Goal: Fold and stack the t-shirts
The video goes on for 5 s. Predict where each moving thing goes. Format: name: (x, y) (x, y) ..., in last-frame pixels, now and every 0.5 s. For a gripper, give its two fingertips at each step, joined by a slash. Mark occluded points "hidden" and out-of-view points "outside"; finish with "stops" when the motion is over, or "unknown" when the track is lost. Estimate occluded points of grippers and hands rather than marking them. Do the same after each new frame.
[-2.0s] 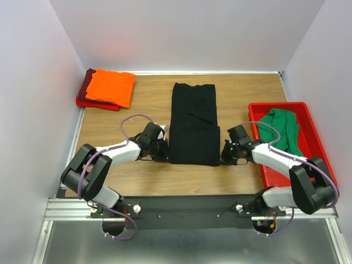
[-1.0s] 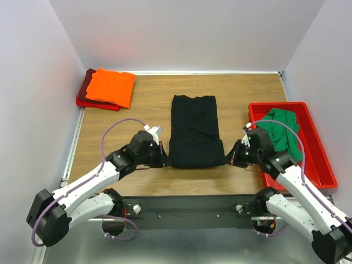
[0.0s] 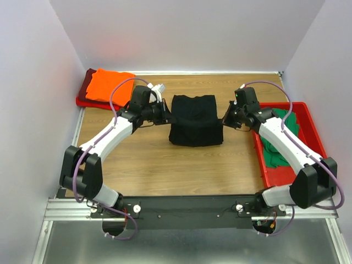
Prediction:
black t-shirt: (195, 121) (196, 116) (192, 108) (192, 123) (196, 150) (193, 138) (184, 122) (184, 122) (187, 126) (194, 133) (193, 131)
robot's left gripper: (176, 121)/(176, 121) (179, 104)/(179, 104) (174, 96)/(174, 96) (174, 121)/(174, 121) (173, 143)/(173, 143) (168, 125)/(168, 125) (153, 115)/(163, 111) (173, 120)/(175, 119) (182, 134)/(184, 134) (202, 148)/(206, 149) (180, 117)/(186, 116)
robot's right gripper: (220, 122)/(220, 122) (215, 100)/(215, 100) (204, 96)/(204, 96) (209, 121)/(209, 121) (221, 140)/(221, 140) (216, 119)/(216, 119) (204, 105)/(215, 109) (192, 121)/(201, 121) (195, 133)/(204, 133) (193, 118)/(202, 119) (185, 107)/(196, 108)

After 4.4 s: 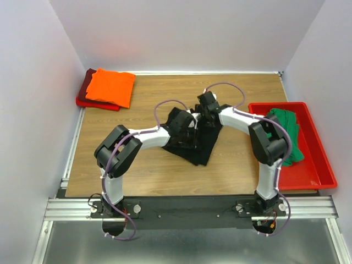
black t-shirt: (195, 134) (194, 132) (192, 130) (191, 128) (191, 128) (191, 128) (190, 128) (187, 128) (185, 129) (182, 128) (181, 129)
robot's left gripper: (198, 148)/(201, 148) (192, 126)/(198, 126) (172, 108)/(180, 106) (173, 111)/(181, 110) (176, 112)/(182, 111) (184, 108)/(184, 108) (192, 95)/(192, 95) (193, 94)/(193, 94) (183, 100)/(183, 100) (174, 103)/(174, 103) (169, 111)/(169, 111)
robot's right gripper: (195, 124)/(205, 124) (185, 108)/(196, 108) (181, 118)/(191, 118) (179, 139)/(188, 138) (182, 143)/(185, 143) (187, 139)/(187, 139) (200, 126)/(200, 126) (204, 120)/(204, 120) (192, 125)/(192, 125) (181, 127)/(181, 127) (177, 136)/(177, 136)

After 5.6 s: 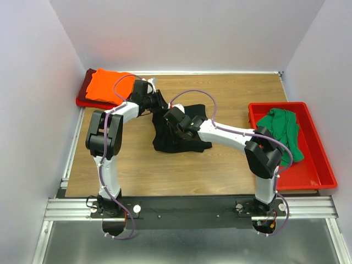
robot's left gripper: (166, 109)/(169, 107) (155, 107)/(156, 107) (158, 127)/(159, 127) (163, 131)/(163, 131) (164, 131)/(164, 131) (164, 131)/(164, 131) (157, 133)/(157, 133) (154, 142)/(154, 142) (148, 124)/(148, 124) (162, 109)/(162, 109) (158, 118)/(158, 118)
robot's right gripper: (174, 140)/(177, 139) (168, 126)/(178, 124) (167, 126)/(176, 125) (171, 125)/(171, 125) (168, 119)/(168, 119) (164, 120)/(164, 120) (164, 121)/(164, 121) (156, 126)/(162, 126) (161, 125)/(170, 124) (163, 137)/(167, 136) (153, 147)/(159, 146)

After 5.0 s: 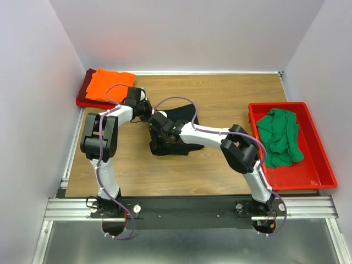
black t-shirt: (175, 130) (175, 130) (175, 130) (175, 130) (176, 130) (176, 130) (176, 131) (177, 131) (177, 131) (177, 131) (184, 129)
robot's left gripper: (158, 118)/(158, 118) (156, 117)/(160, 115) (158, 121)/(158, 121) (159, 125)/(159, 125) (160, 94)/(165, 93) (165, 120)/(166, 120) (166, 127)/(167, 126) (161, 122)/(166, 121) (147, 135)/(156, 130) (148, 139)/(158, 133) (164, 135)/(166, 133)
robot's right gripper: (153, 147)/(159, 146) (178, 117)/(188, 117) (189, 133)/(198, 132) (178, 155)/(186, 152) (183, 127)/(193, 126) (191, 125)/(194, 125) (200, 138)/(200, 138) (199, 138)/(199, 138) (196, 128)/(199, 129) (194, 124)/(197, 125) (194, 123)/(197, 123)

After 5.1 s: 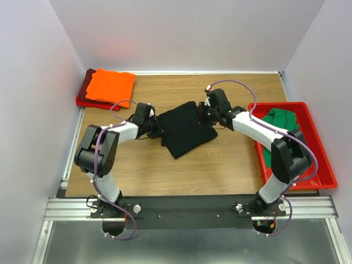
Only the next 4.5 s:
black t-shirt: (185, 129) (159, 107) (135, 92) (122, 88) (118, 82) (109, 76) (103, 86) stops
robot's left gripper: (165, 134)/(165, 133) (146, 100)/(146, 100) (122, 76)/(122, 76) (109, 68)/(109, 68) (106, 65)/(106, 65) (94, 62)/(94, 62) (75, 62)/(93, 60) (93, 59)/(112, 55) (149, 87)/(168, 88) (143, 84)/(162, 87)
robot's right gripper: (194, 123)/(197, 123) (194, 123)/(197, 123) (194, 127)/(196, 127) (194, 127)/(196, 127) (194, 127)/(196, 127) (194, 127)/(196, 128) (194, 128)/(196, 128) (194, 128)/(196, 128) (201, 117)/(204, 118) (211, 106)/(214, 107)

